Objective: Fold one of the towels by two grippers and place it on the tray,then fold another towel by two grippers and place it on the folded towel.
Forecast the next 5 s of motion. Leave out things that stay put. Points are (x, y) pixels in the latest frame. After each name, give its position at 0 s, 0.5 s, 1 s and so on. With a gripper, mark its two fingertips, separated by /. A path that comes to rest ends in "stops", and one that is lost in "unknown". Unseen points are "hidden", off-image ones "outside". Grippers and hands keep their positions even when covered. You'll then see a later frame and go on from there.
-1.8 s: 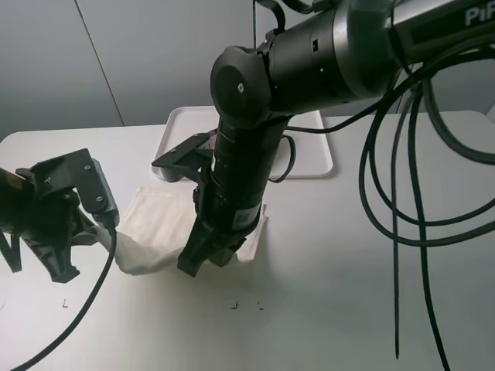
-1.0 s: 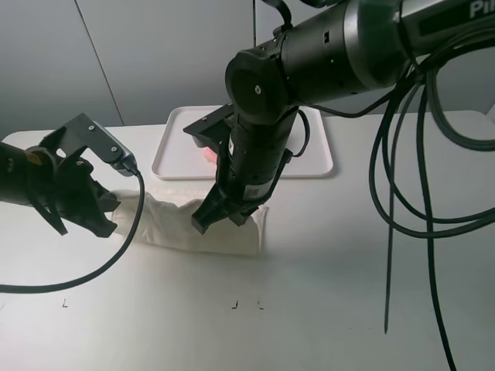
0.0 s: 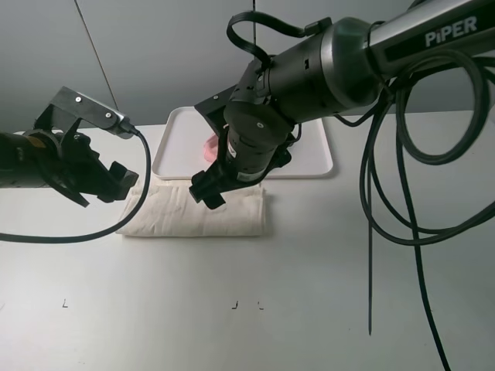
left gripper: (124, 199)/(138, 177) (95, 202)/(120, 194) (70, 207)/(111, 205) (77, 211)/(117, 210) (86, 207)/(126, 209) (88, 213)/(127, 216) stops
right gripper: (212, 207)/(267, 179) (223, 202)/(277, 189) (222, 201)/(274, 188) (225, 206)/(277, 192) (226, 211)/(278, 197) (222, 213)/(275, 201) (221, 215)/(274, 203) (221, 216)/(273, 205) (221, 218)/(272, 207) (221, 220)/(271, 209) (225, 223)/(264, 214)

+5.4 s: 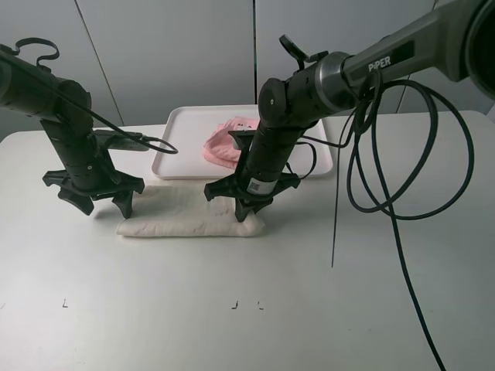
cream towel: (191, 209) (184, 208) (176, 207) (163, 210) (156, 212) (152, 214) (152, 214) (152, 213) (150, 210) stops
left gripper: (89, 216)/(128, 218) (89, 216)/(128, 218) (89, 216)/(128, 218) (89, 216)/(128, 218) (89, 216)/(128, 218) (89, 215)/(128, 217) (92, 196)/(131, 197) (97, 164)/(136, 165) (102, 135)/(140, 136) stops
right gripper: (240, 221)/(247, 216) (227, 210)/(234, 205) (209, 200)/(216, 195) (175, 194)/(181, 192) (155, 202)/(161, 200) (144, 216)/(151, 214) (144, 216)/(151, 214) (133, 211)/(148, 214) (123, 194)/(146, 205) (146, 177)/(173, 194) (162, 193)/(192, 207)

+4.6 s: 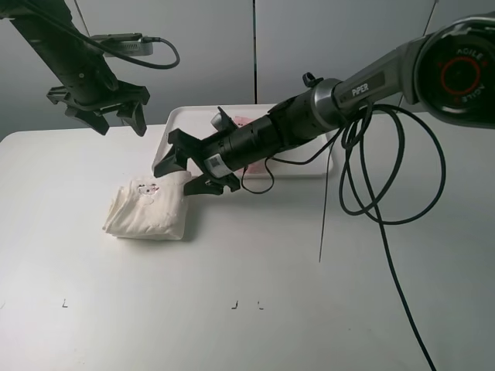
cream towel: (148, 209) (148, 209) (146, 210) (168, 172) (189, 134) (210, 108) (223, 132) (227, 131) stops
left gripper: (104, 135)/(142, 136) (106, 134)/(144, 135) (106, 134)/(144, 134) (106, 134)/(144, 135) (106, 134)/(144, 136) (106, 135)/(144, 136) (105, 134)/(143, 136) (96, 128)/(134, 130) (39, 139)/(73, 143) outside outside
right gripper: (155, 176)/(184, 194) (164, 198)/(194, 210) (166, 211)/(175, 212) (185, 170)/(194, 171) (204, 129)/(212, 130) (221, 102)/(232, 104) (232, 118)/(259, 126) (273, 91)/(319, 89) (352, 102)/(420, 92) outside outside

